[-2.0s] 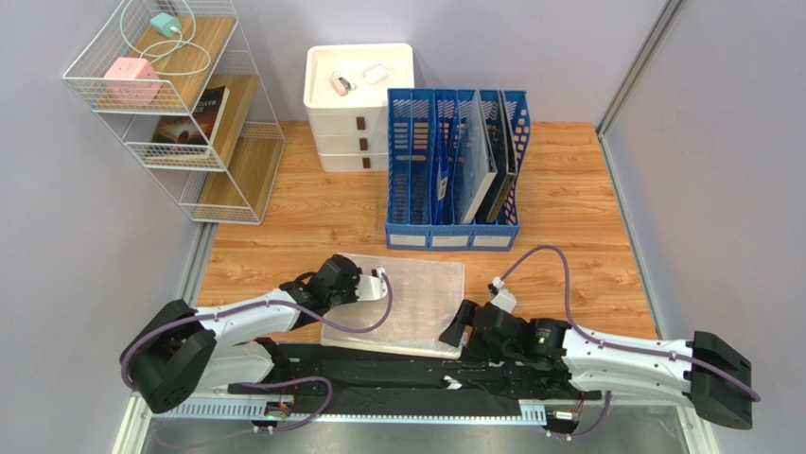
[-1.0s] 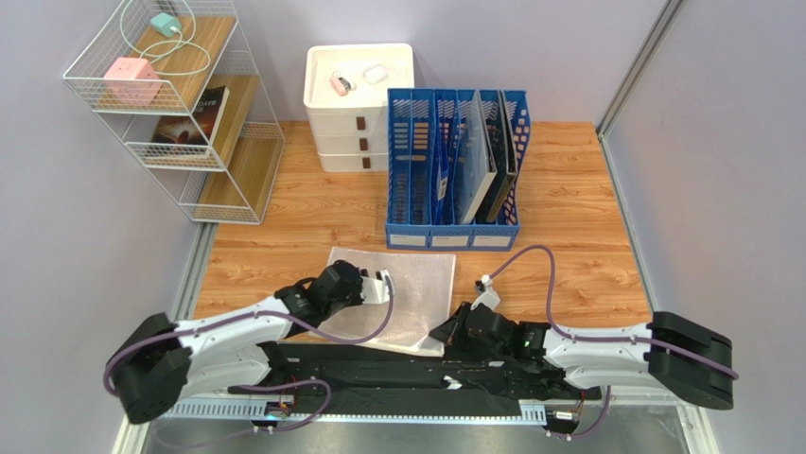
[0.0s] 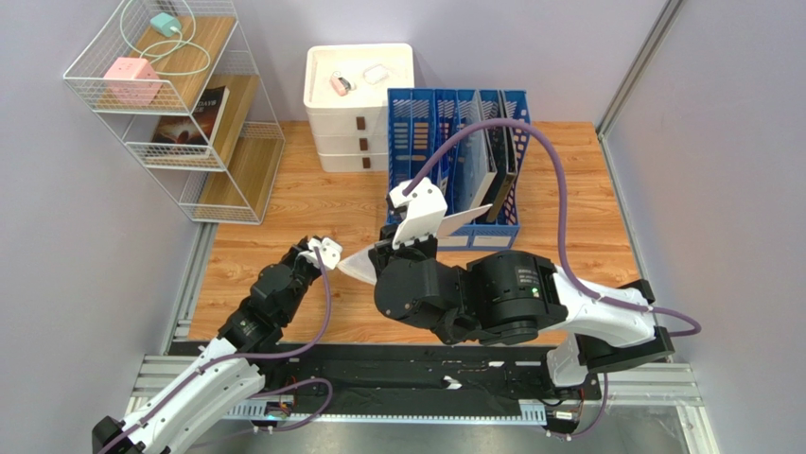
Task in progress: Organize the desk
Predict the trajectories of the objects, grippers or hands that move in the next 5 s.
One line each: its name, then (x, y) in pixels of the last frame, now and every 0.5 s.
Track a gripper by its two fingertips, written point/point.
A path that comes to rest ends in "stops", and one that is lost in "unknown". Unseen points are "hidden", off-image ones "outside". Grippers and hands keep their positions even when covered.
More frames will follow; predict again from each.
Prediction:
translucent white document pouch: (413, 245) (447, 229) (432, 183) (374, 242) (398, 209) (398, 184) (403, 176) (414, 179) (425, 183) (442, 162) (455, 139)
robot's left gripper: (308, 236)/(315, 241) (307, 236)/(314, 240) (288, 233)/(295, 235) (279, 227)/(285, 229) (284, 230)/(290, 232) stops
robot's right gripper: (376, 249)/(376, 249) (420, 195)/(420, 195) (410, 148)/(410, 148) (360, 242)/(360, 242) (391, 203)/(391, 203) (389, 159)/(389, 159) (380, 126)/(380, 126) (428, 125)/(428, 125) (448, 160)/(448, 160) (477, 146)/(477, 146) (479, 107)/(479, 107)

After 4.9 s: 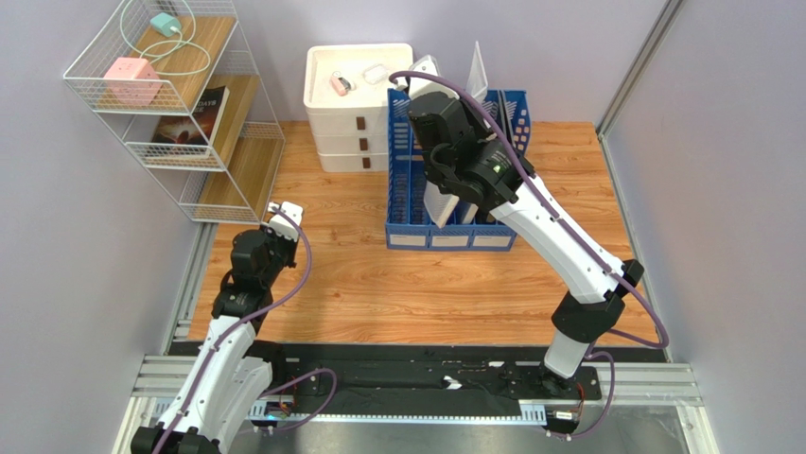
translucent white document pouch: (458, 141) (432, 128) (418, 121) (418, 122) (422, 123) (412, 125) (427, 124) (447, 122) (444, 127) (433, 143) (428, 147)
robot's right gripper: (482, 111)/(482, 111) (422, 124)/(422, 124) (426, 110)/(426, 110) (408, 123)/(408, 123) (423, 116)/(423, 116) (400, 130)/(400, 130) (420, 119)/(420, 119) (456, 108)/(456, 108) (449, 107)/(449, 107) (443, 114)/(443, 114) (419, 122)/(450, 97)

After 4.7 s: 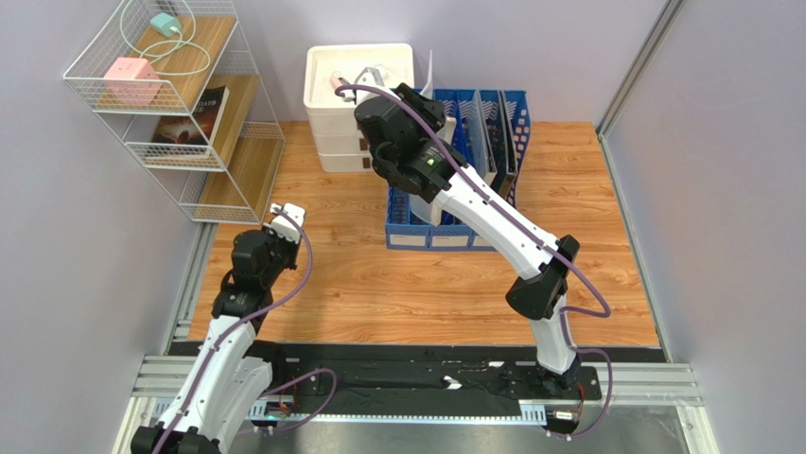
translucent white document pouch: (429, 147) (427, 146) (415, 141) (406, 145) (399, 147) (401, 147) (404, 146) (408, 143) (413, 141) (420, 131) (437, 123)
robot's right gripper: (430, 115)/(443, 104) (421, 122)/(458, 98) (444, 111)/(493, 98) (398, 159)/(437, 144) (380, 176)/(422, 158) (353, 201)/(385, 180) (359, 141)/(390, 133) (396, 144)/(396, 144) (405, 142)/(405, 142) (413, 114)/(413, 114) (442, 117)/(442, 117)

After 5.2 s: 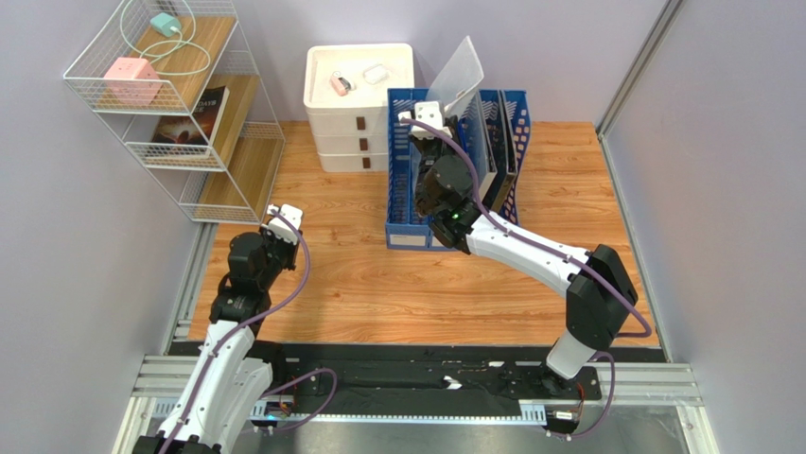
translucent white document pouch: (448, 118) (428, 144) (429, 156) (429, 156) (429, 156) (429, 156) (429, 156) (460, 157) (504, 160) (507, 139) (498, 144)
blue file rack with folders: (456, 169) (456, 169) (456, 169) (456, 169) (456, 169) (456, 169) (456, 169) (473, 175) (512, 181) (519, 170) (518, 165)
robot's right gripper: (453, 117)/(455, 117) (429, 154)/(467, 149) (451, 171)/(500, 173) (477, 252)/(521, 258) (413, 237)/(449, 236) (402, 217)/(441, 213) (399, 211)/(435, 208) (431, 209)/(467, 214) (476, 215)/(511, 229) (468, 180)/(502, 185) (450, 159)/(491, 160)

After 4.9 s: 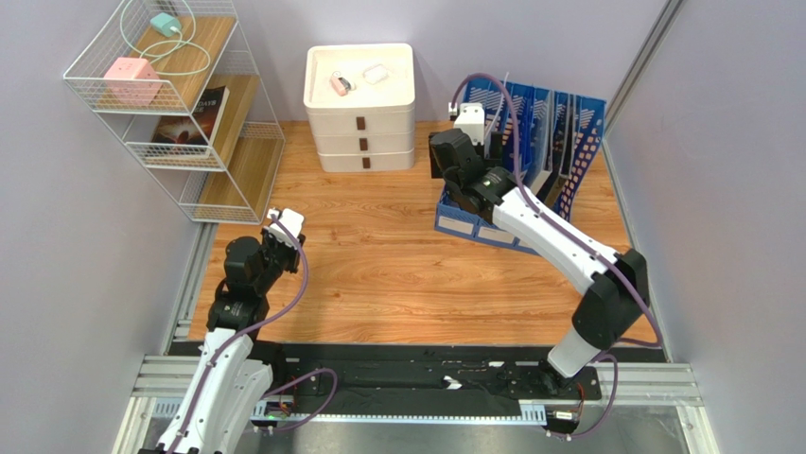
translucent white document pouch: (499, 143) (496, 150) (495, 150) (495, 151) (502, 136) (510, 121) (515, 111) (513, 109) (511, 100) (519, 99) (522, 98)
blue file rack with folders: (518, 165) (519, 163) (519, 163) (519, 162) (525, 149) (532, 136) (536, 127) (540, 122) (542, 112) stops
robot's right gripper: (451, 159)/(491, 159) (471, 234)/(512, 239) (489, 245)/(524, 256) (506, 257)/(537, 276) (509, 243)/(528, 269) (528, 209)/(545, 235) (551, 205)/(565, 233) (575, 177)/(587, 205) (578, 161)/(591, 187) (578, 154)/(595, 179) (478, 184)/(521, 204)

